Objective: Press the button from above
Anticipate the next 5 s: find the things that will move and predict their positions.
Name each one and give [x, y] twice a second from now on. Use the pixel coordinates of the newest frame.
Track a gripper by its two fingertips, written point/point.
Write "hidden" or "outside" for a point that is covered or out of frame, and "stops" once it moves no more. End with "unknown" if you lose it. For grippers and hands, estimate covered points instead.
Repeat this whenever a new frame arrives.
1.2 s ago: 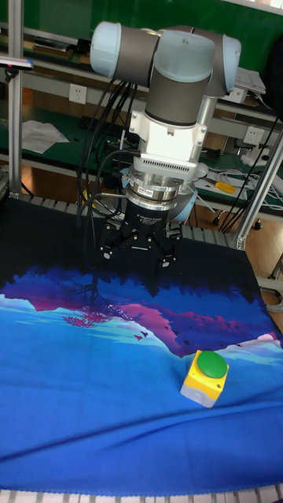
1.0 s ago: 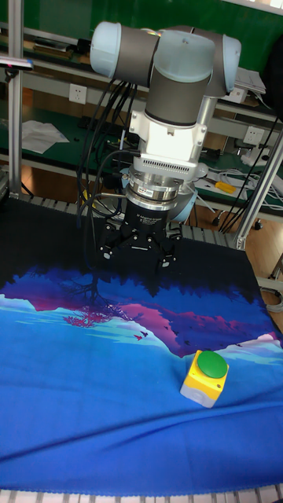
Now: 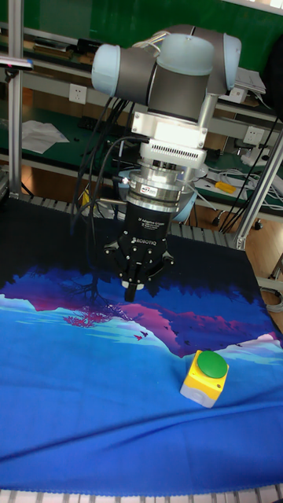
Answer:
black two-finger gripper: [127, 301]/[131, 301] [131, 296]/[135, 297] [134, 291]/[138, 292] [133, 291]/[137, 292] [130, 292]/[134, 293] [128, 293]/[132, 294] [145, 302]/[149, 303] [167, 313]/[171, 314] [190, 333]/[194, 334] [213, 364]/[217, 365] [213, 363]/[217, 364]

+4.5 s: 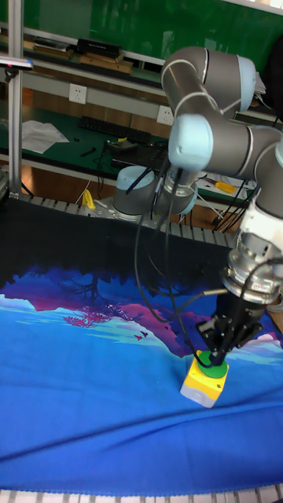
black two-finger gripper: [213, 364]/[217, 365] [213, 363]/[217, 364] [212, 362]/[216, 363] [211, 362]/[215, 363] [212, 363]/[216, 365] [210, 361]/[214, 362] [209, 358]/[213, 360] [202, 356]/[206, 357] [195, 353]/[199, 354] [189, 352]/[194, 353] [189, 360]/[194, 361]

